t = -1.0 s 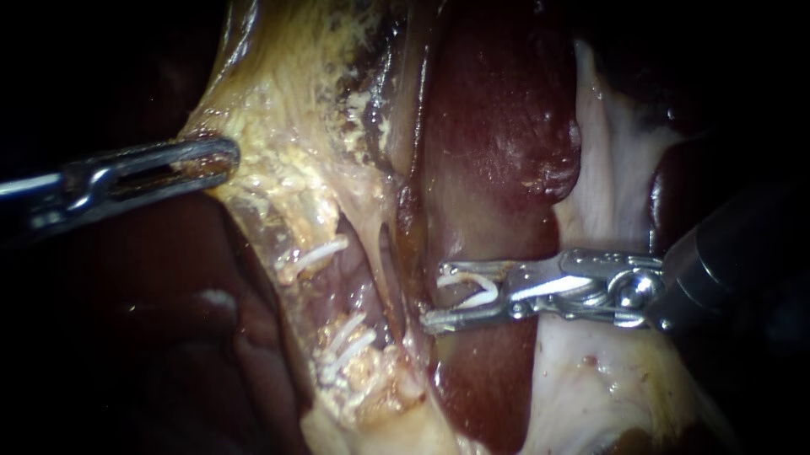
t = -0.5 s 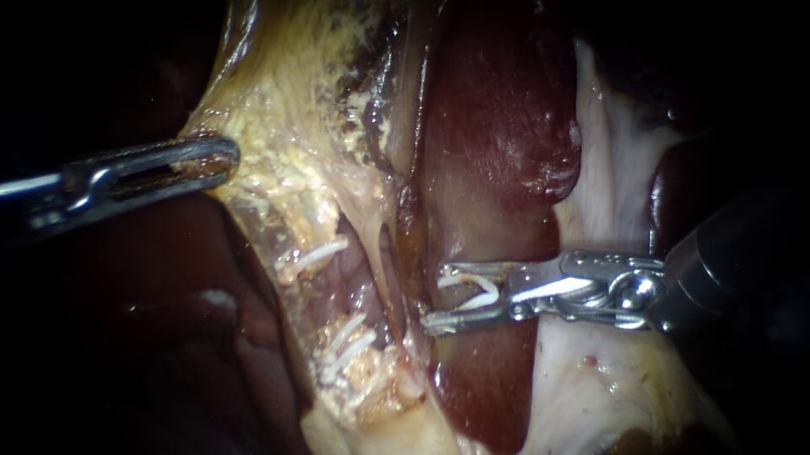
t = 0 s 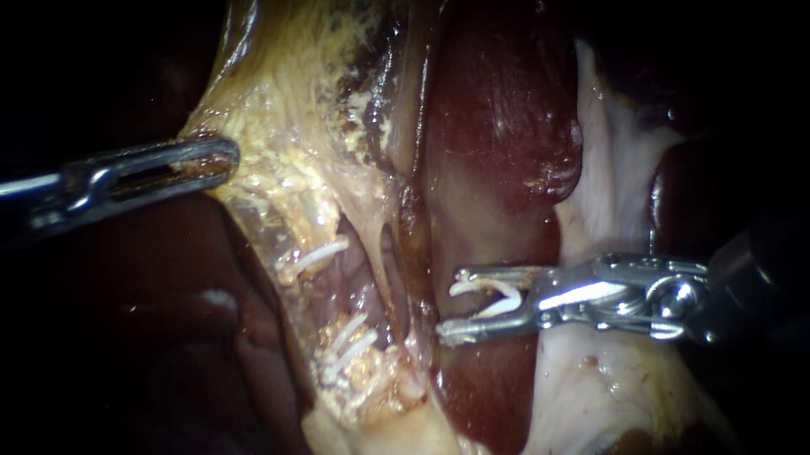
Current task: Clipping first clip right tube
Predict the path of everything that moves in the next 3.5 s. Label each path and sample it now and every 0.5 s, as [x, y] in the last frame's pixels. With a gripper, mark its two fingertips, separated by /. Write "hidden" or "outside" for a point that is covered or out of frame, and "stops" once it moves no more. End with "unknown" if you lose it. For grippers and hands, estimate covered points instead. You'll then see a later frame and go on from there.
white surgical clip: [482, 302] [439, 317] [423, 315] [409, 322] [402, 347] [396, 363] [385, 374] [371, 367]
right gripper: [456, 274]/[438, 334] [411, 288]/[392, 349] [402, 283]/[380, 342] [387, 293]/[367, 350] [375, 318]/[366, 379] [366, 335]/[362, 399] [354, 350]/[351, 409] [333, 368]/[332, 380]

